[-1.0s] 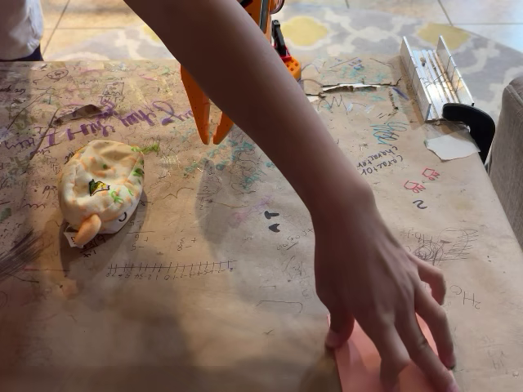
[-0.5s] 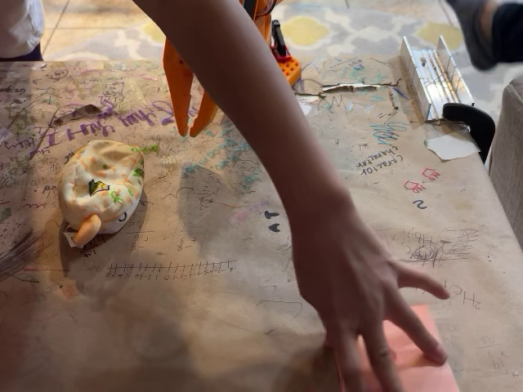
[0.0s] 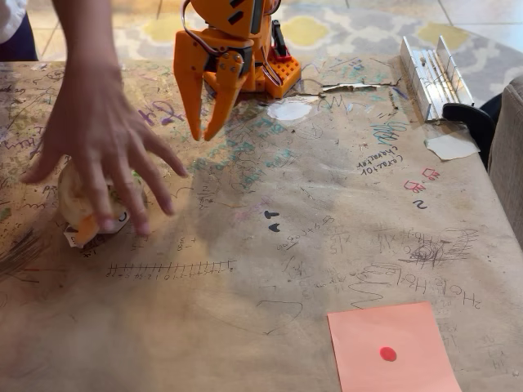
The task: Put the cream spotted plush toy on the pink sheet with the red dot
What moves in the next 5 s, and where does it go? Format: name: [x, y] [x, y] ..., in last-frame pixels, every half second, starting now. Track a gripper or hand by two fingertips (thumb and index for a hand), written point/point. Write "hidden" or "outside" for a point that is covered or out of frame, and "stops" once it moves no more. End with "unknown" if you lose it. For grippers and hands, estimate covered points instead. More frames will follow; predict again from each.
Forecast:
cream spotted plush toy: [101, 190] [157, 256] [229, 325] [230, 324] [230, 324] [230, 324] [230, 324] [226, 331] [244, 284] [269, 131] [257, 89]
orange robot gripper: [197, 140]/[207, 140] [208, 143]/[219, 143] [217, 146]/[226, 145] [229, 132]/[238, 131] [237, 136]/[269, 139] [219, 208]/[296, 212] [189, 287]/[288, 283] [186, 328]/[260, 343] [219, 261]/[270, 281] [241, 114]/[298, 129] [233, 60]/[292, 71]
human hand: [24, 180]/[107, 229] [117, 251]/[174, 283] [174, 333]/[234, 370] outside outside outside outside outside outside outside outside

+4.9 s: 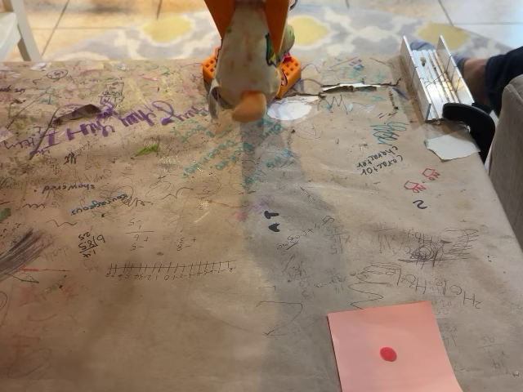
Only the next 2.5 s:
cream spotted plush toy: [249, 59] [288, 209] [310, 300] stops
orange robot gripper: [223, 42]/[276, 56] [274, 131]/[354, 134] [300, 188]/[385, 186] [259, 128]/[276, 125] [254, 142]/[261, 139] [281, 140]/[293, 137]

